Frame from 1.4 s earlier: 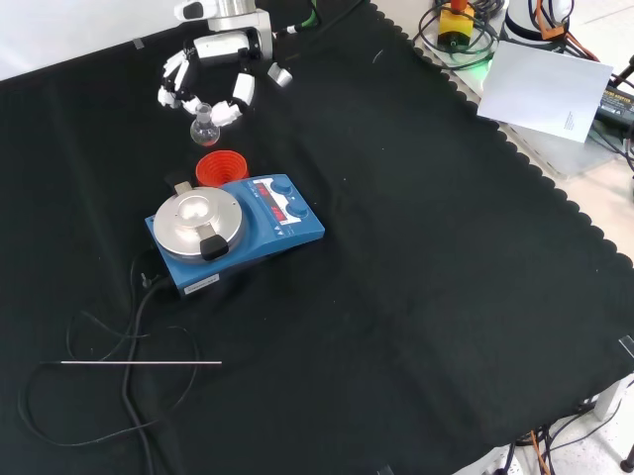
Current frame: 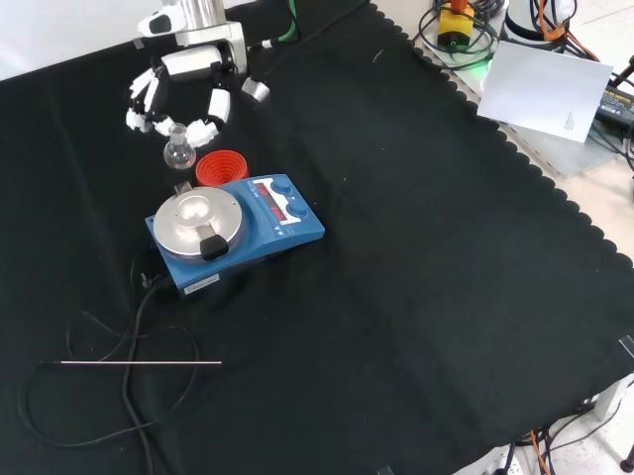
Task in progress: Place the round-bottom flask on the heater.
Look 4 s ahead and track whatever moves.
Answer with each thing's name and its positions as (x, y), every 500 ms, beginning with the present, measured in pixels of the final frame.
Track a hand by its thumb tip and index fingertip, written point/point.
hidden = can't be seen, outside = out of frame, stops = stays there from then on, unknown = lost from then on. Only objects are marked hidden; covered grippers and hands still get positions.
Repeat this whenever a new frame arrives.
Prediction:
glass round-bottom flask: (179, 149) (188, 170) (190, 181) (189, 189) (190, 196) (192, 202) stops
white robot hand: (188, 137)/(171, 129) (198, 157)/(180, 151) (199, 167)/(182, 161) (196, 176)/(180, 170) (197, 180)/(182, 176) (198, 184)/(184, 182) (199, 184)/(179, 181) (202, 175)/(165, 169) (204, 166)/(151, 158)

